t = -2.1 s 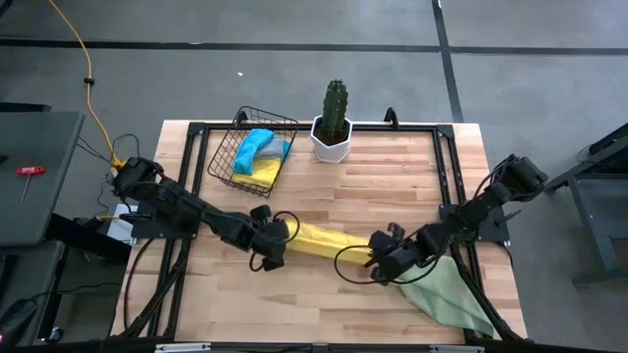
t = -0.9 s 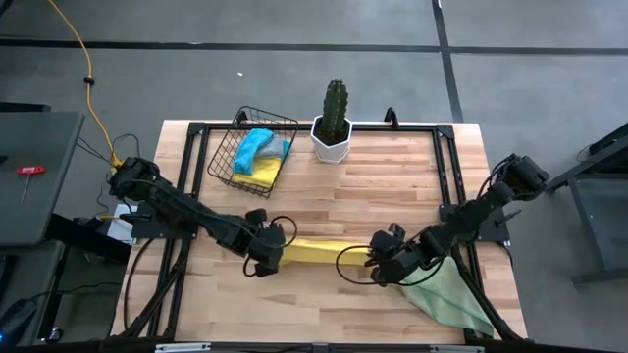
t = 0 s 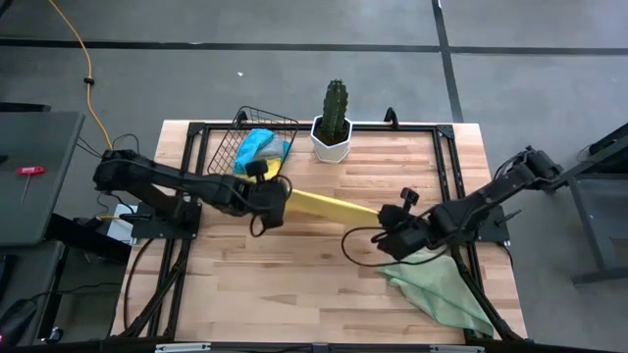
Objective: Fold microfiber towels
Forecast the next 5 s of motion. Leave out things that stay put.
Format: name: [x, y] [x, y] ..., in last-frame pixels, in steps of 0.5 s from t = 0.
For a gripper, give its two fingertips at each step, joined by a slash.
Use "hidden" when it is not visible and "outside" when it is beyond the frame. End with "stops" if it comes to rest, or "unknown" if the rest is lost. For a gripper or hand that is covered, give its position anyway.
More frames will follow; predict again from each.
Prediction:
yellow microfiber towel: [333, 208] [339, 197] [335, 221] [330, 245] [330, 244] [332, 236] stops
robot's left gripper: [279, 188]/[279, 188] [291, 183]/[291, 183] [282, 228]/[282, 228] [278, 252]/[278, 252] [283, 231]/[283, 231] [285, 224]/[285, 224] [287, 216]/[288, 218] [283, 206]/[287, 215] [292, 219]/[294, 231] [301, 221]/[300, 232] [300, 221]/[300, 233]
robot's right gripper: [378, 215]/[378, 215] [383, 205]/[383, 205] [372, 250]/[372, 250] [369, 271]/[369, 271] [374, 254]/[374, 254] [374, 247]/[374, 247] [373, 243]/[374, 242] [377, 232]/[386, 224] [384, 243]/[393, 235] [371, 246]/[379, 244] [363, 245]/[371, 244]

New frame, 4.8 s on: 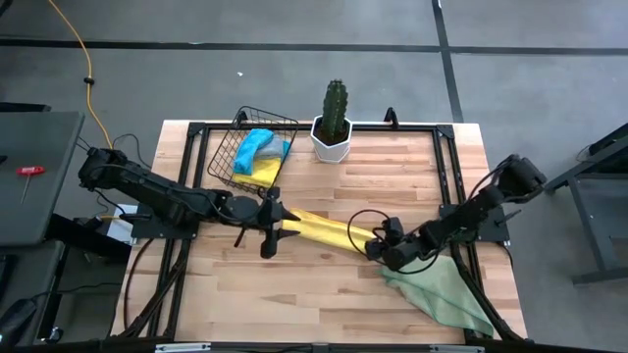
yellow microfiber towel: [333, 232] [330, 230] [353, 221] [351, 219] [349, 218] [349, 218] [349, 218] [348, 217] [346, 217] [342, 218] [341, 217]
robot's left gripper: [300, 221]/[300, 233] [300, 221]/[300, 233] [300, 219]/[300, 230] [311, 214]/[312, 224] [318, 214]/[318, 214] [321, 215]/[321, 215] [333, 230]/[333, 230] [334, 224]/[334, 224] [327, 226]/[327, 226] [316, 227]/[316, 227] [303, 224]/[303, 224]
robot's right gripper: [364, 248]/[373, 246] [371, 239]/[373, 238] [395, 217]/[395, 217] [389, 211]/[389, 211] [389, 212]/[389, 212] [389, 214]/[389, 214] [388, 215]/[388, 215] [387, 215]/[387, 215] [372, 216]/[372, 216] stops

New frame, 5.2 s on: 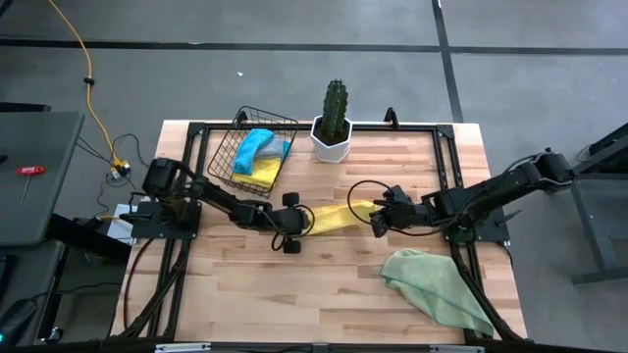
yellow microfiber towel: [341, 217] [330, 214] [326, 212] stops
robot's left gripper: [308, 224]/[308, 224] [316, 219]/[316, 219] [317, 218]/[317, 218] [318, 217]/[318, 217] [317, 214]/[317, 214] [317, 215]/[317, 215] [316, 221]/[316, 221] [318, 208]/[318, 208] [315, 210]/[315, 210] [312, 207]/[312, 207] [323, 217]/[325, 228]
robot's right gripper: [370, 215]/[370, 215] [345, 220]/[345, 220] [324, 218]/[324, 218] [314, 217]/[314, 217] [312, 217]/[315, 213] [321, 216]/[326, 204] [331, 207]/[338, 196] [332, 207]/[340, 197] [340, 215]/[346, 204] [345, 208]/[352, 197] [345, 206]/[354, 195]

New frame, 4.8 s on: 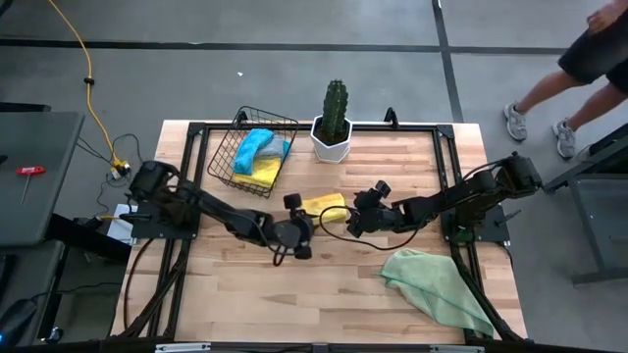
yellow microfiber towel: [323, 210] [322, 209] [322, 209] [322, 208] [323, 209] [320, 213] [295, 181] [270, 138] [267, 161] stops
black wire basket: [253, 153] [253, 153] [253, 153] [253, 153] [253, 153] [253, 153] [253, 153] [254, 154] [256, 155] [264, 161] [264, 161]
robot's left gripper: [319, 216]/[320, 223] [325, 218]/[327, 233] [326, 221]/[328, 236] [317, 209]/[321, 223] [316, 213]/[319, 227] [315, 217]/[315, 217] [298, 195]/[298, 195] [254, 129]/[254, 129] [264, 155]/[264, 155] [272, 160]/[274, 162] [284, 160]/[290, 168]

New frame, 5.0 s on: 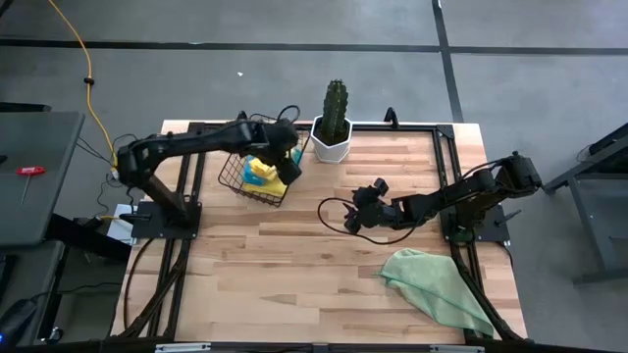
green microfiber towel: [439, 290] [439, 290] [439, 290] [439, 290] [439, 290] [439, 290] [439, 290] [439, 290] [439, 290] [406, 282] [376, 273]
robot's left gripper: [284, 160]/[290, 168] [313, 210]/[313, 221] [305, 234]/[302, 247] stops
robot's right gripper: [343, 203]/[351, 193] [346, 228]/[351, 215] [373, 280]/[375, 265] [375, 279]/[377, 265] [374, 277]/[374, 272] [352, 253]/[352, 253] [371, 274]/[372, 268] [377, 283]/[377, 271] [375, 270]/[375, 269] [332, 249]/[332, 249] [309, 244]/[309, 244]

